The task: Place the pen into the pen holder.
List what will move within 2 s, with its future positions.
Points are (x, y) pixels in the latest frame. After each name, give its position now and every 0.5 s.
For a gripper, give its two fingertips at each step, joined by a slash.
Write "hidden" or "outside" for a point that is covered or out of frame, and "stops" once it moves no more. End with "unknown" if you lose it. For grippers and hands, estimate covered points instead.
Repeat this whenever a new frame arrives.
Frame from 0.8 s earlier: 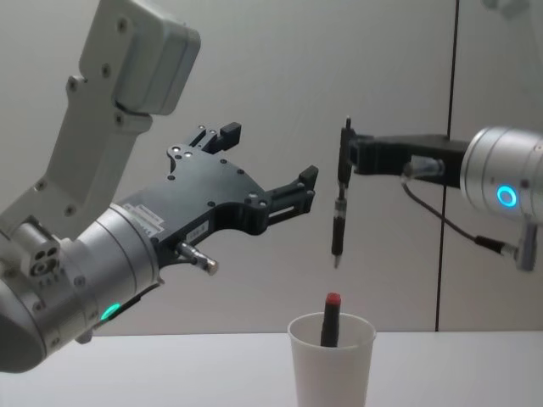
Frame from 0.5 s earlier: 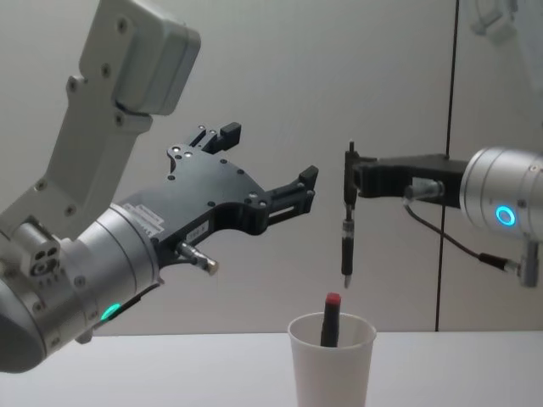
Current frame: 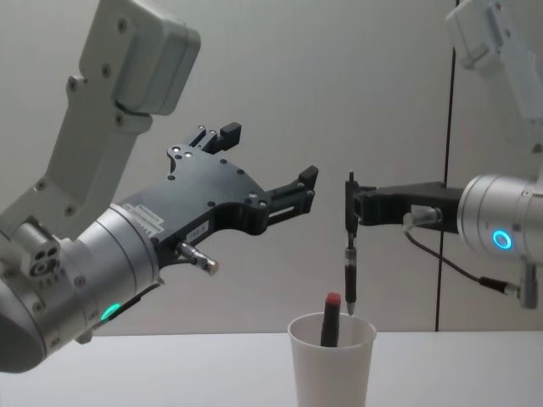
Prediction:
black ballpoint pen: (351, 242) (334, 341) (331, 348) (328, 354) (325, 361)
black marker with red end: (328, 358) (328, 358) (335, 356) (341, 355) (348, 354)
right gripper: (356, 204)/(351, 198) (338, 217)/(333, 213) (331, 219)/(327, 215) (325, 220)/(322, 216) (318, 222)/(316, 218)

